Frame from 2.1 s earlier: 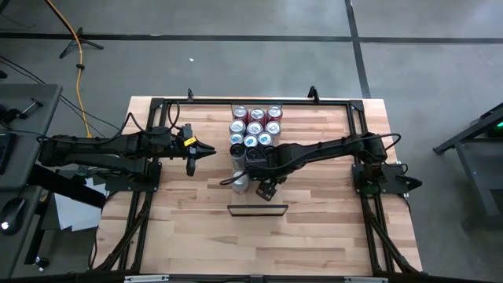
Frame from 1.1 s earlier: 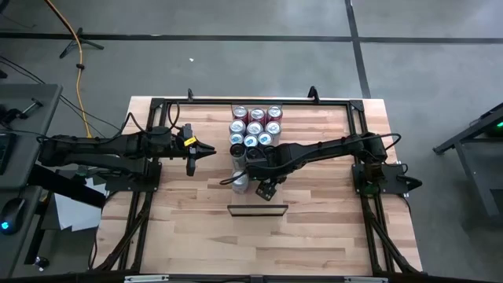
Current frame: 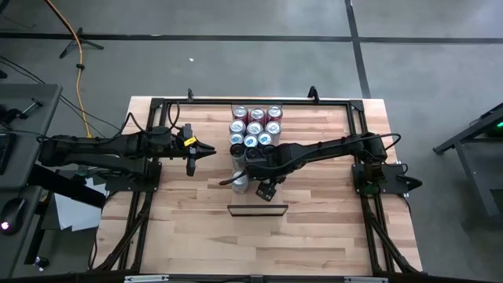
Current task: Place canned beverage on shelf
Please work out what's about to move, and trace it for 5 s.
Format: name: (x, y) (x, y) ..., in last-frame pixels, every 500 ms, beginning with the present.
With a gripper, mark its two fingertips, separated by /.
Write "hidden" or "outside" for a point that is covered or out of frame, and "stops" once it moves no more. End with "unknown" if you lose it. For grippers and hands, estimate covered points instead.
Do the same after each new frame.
robot's left gripper: (215, 150)/(215, 150) (215, 150)/(215, 150) (208, 144)/(208, 144) (206, 140)/(206, 140) stops
robot's right gripper: (267, 188)/(276, 173) (267, 189)/(277, 171) (285, 178)/(293, 157) (313, 189)/(326, 172) (300, 194)/(310, 180) (302, 183)/(302, 182) (297, 177)/(297, 177) (301, 181)/(301, 181) (294, 185)/(294, 185) (288, 182)/(288, 182) (281, 185)/(281, 185)

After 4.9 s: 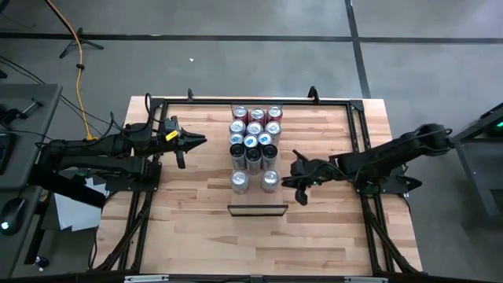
silver beverage can: (270, 182) (270, 182) (270, 182) (269, 182) (268, 181) (267, 181) (264, 180) (256, 178) stops
robot's left gripper: (205, 137)/(205, 137) (205, 138)/(205, 138) (206, 140)/(206, 140) (207, 153)/(207, 153) (208, 160)/(208, 160) (209, 161)/(209, 161) (209, 161)/(209, 161) (208, 160)/(208, 160) (206, 151)/(206, 151) (198, 137)/(198, 137) (190, 138)/(190, 138)
robot's right gripper: (282, 184)/(282, 184) (281, 185)/(281, 185) (281, 185)/(281, 185) (281, 185)/(281, 185) (279, 181)/(279, 181) (277, 180)/(277, 180) (275, 178)/(275, 178) (265, 182)/(265, 182) (277, 170)/(277, 170) (286, 146)/(286, 146) (286, 145)/(286, 145)

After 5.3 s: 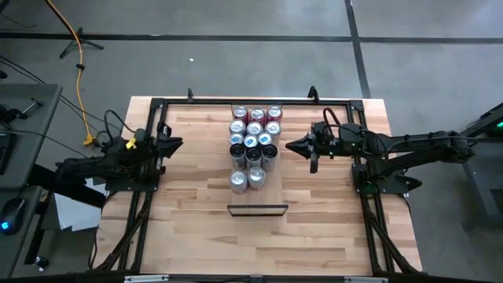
robot's left gripper: (183, 140)/(183, 140) (188, 143)/(188, 143) (193, 144)/(193, 144) (195, 150)/(195, 150) (198, 152)/(198, 152) (198, 152)/(198, 152) (198, 152)/(198, 152) (198, 152)/(198, 153) (198, 153)/(198, 153) stops
robot's right gripper: (286, 145)/(286, 145) (286, 145)/(286, 145) (293, 158)/(293, 158) (315, 166)/(315, 166) (310, 154)/(310, 154) (310, 158)/(310, 158) (309, 165)/(309, 165) (309, 163)/(309, 163) (308, 164)/(308, 164) (309, 165)/(309, 165) (315, 158)/(315, 158)

